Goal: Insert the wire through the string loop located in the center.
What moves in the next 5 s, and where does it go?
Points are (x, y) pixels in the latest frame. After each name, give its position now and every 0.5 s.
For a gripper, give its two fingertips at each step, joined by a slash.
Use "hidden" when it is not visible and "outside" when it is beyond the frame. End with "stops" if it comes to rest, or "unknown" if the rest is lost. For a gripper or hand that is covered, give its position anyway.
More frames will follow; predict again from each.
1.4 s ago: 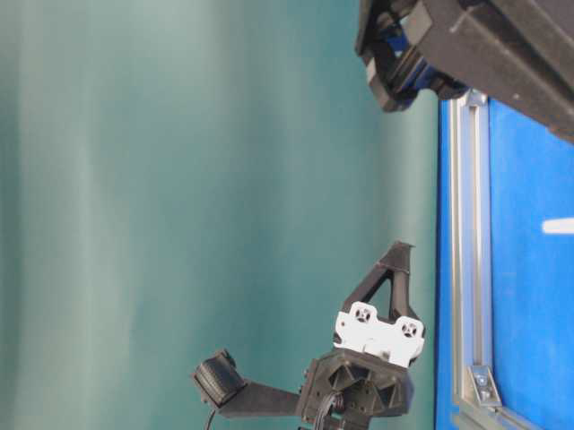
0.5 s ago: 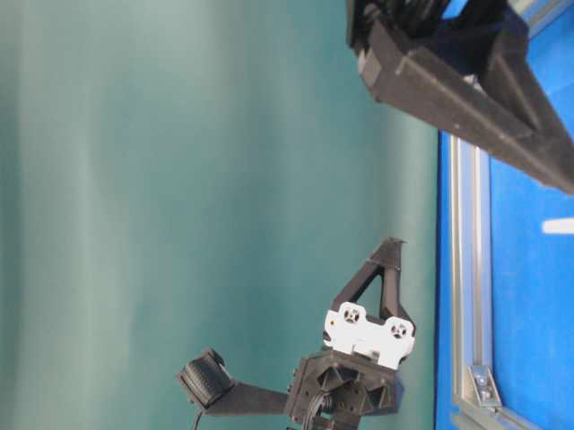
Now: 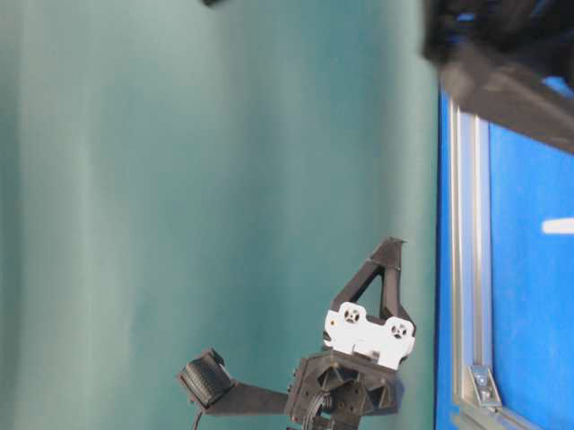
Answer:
left gripper: (396, 240)/(393, 238) (397, 240)/(394, 238) (398, 240)/(395, 238) (400, 240)/(396, 239) (402, 241)/(399, 240) (404, 242)/(401, 241) (404, 243)/(401, 241) (405, 243)/(402, 242) (407, 244)/(403, 243) (409, 248)/(406, 246) (410, 248)/(406, 246)

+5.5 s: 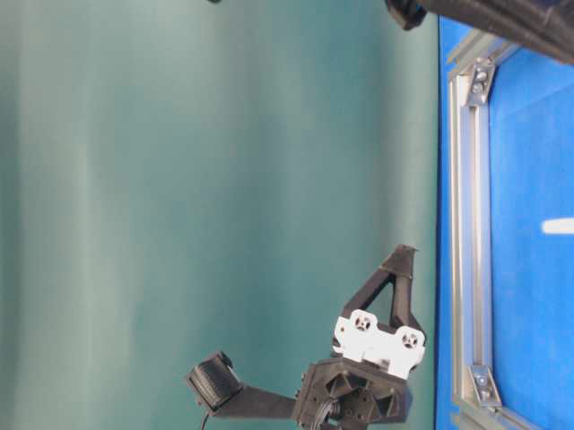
left gripper: (410, 248)/(406, 246) (410, 248)/(406, 246) (410, 248)/(406, 246) (410, 248)/(406, 246) (410, 248)/(406, 246) (410, 248)/(406, 246) (411, 248)/(407, 247) (413, 249)/(409, 247) (414, 249)/(410, 247) (472, 266)/(464, 263) (537, 297)/(524, 291)
right gripper: outside (568, 72)/(558, 75) (568, 72)/(558, 75) (568, 72)/(558, 75) (568, 72)/(558, 75) (566, 74)/(555, 77) (567, 111)/(560, 114) (571, 158)/(567, 160) (572, 205)/(572, 207) stops

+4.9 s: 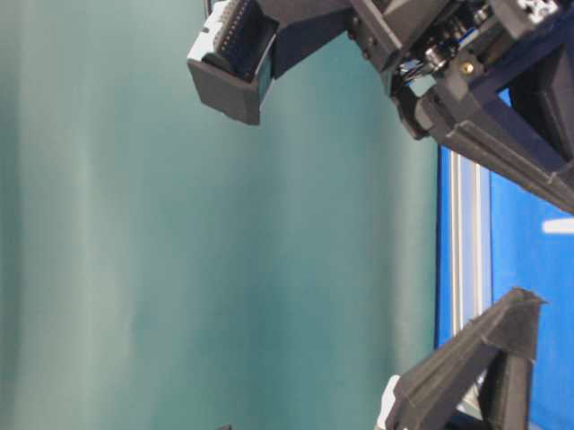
black USB wire: hidden hidden hidden hidden hidden hidden hidden hidden (572, 286) (572, 269) (566, 275)
left gripper: (536, 297)/(523, 290) (543, 300)/(528, 293) (556, 307)/(521, 291) (569, 315)/(532, 292) (572, 312)/(556, 290) (572, 305)/(572, 286) (572, 305)/(572, 286) (572, 302)/(572, 290) (572, 298)/(572, 296) (572, 298)/(572, 296) (572, 343)/(570, 341)
right gripper: (572, 207)/(572, 210) (572, 207)/(572, 210) (572, 207)/(572, 210) (572, 207)/(572, 210) (572, 207)/(572, 210) (572, 207)/(572, 210) (572, 207)/(572, 210) (572, 208)/(572, 211) (572, 209)/(572, 211) (572, 198)/(570, 210) (572, 182)/(566, 209)

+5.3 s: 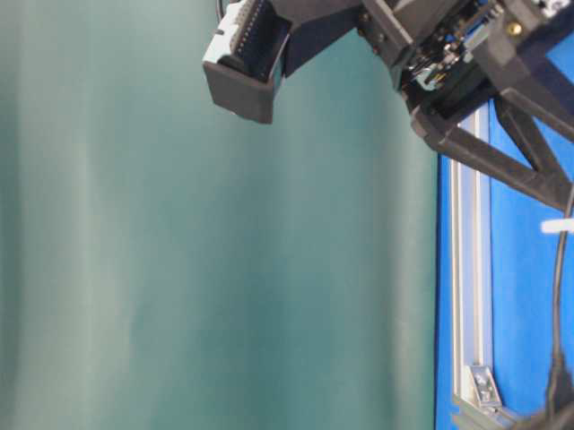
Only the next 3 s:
black USB wire: (559, 318) (561, 368) (567, 394) hidden hidden hidden hidden
right gripper: (572, 180)/(569, 207) (572, 180)/(569, 206) (572, 180)/(569, 206) (572, 180)/(568, 206) (549, 173)/(529, 200) (485, 157)/(433, 188) (485, 157)/(433, 188)

